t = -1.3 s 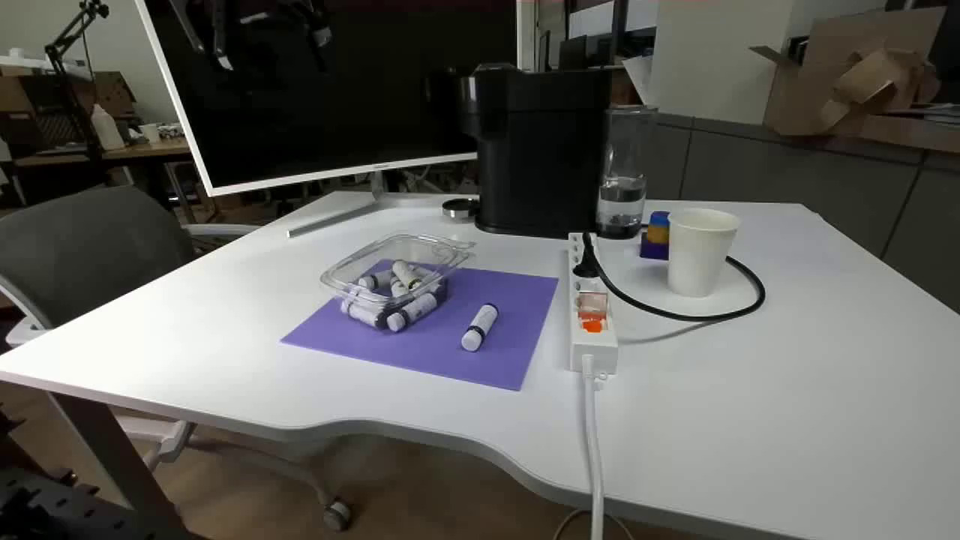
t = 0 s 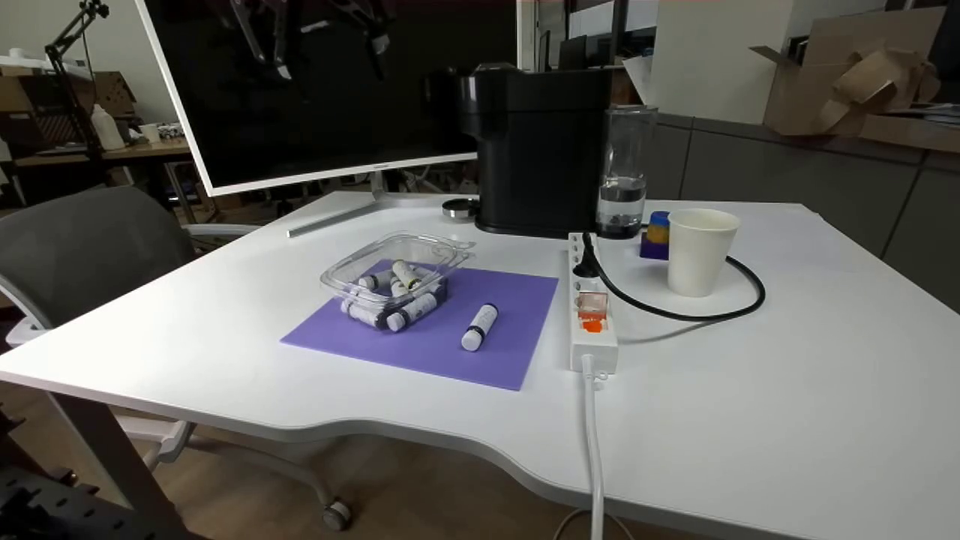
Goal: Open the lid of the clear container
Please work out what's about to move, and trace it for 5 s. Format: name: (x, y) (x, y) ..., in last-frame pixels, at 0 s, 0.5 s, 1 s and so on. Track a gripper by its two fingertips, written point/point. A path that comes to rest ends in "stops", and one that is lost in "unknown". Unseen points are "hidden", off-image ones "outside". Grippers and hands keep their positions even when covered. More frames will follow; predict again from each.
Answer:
clear plastic container lid: (398, 264) (398, 264) (398, 264) (398, 264) (398, 264) (398, 264) (398, 264) (398, 264) (397, 263) (392, 258) (373, 237)
black robot gripper: (293, 98)/(382, 79) (314, 110)/(402, 110) (332, 123)/(419, 136) (357, 148)/(441, 162) (405, 191)/(480, 203) (423, 211)/(492, 223) (429, 222)/(493, 236) (435, 233)/(495, 248) (422, 231)/(479, 249) (402, 220)/(458, 241) (372, 186)/(431, 209)

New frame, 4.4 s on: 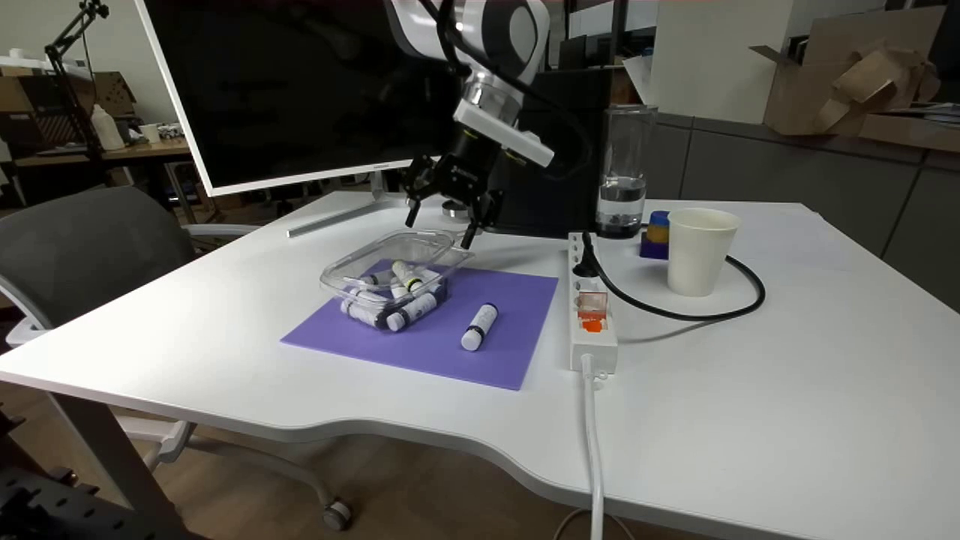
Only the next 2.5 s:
clear plastic container lid: (396, 262) (377, 241) (358, 220) (338, 239) (326, 269) (326, 268)
black robot gripper: (408, 226)/(463, 247) (378, 193)/(436, 216) (349, 159)/(409, 184) (332, 133)/(394, 154) (351, 136)/(411, 145) (370, 147)/(427, 149)

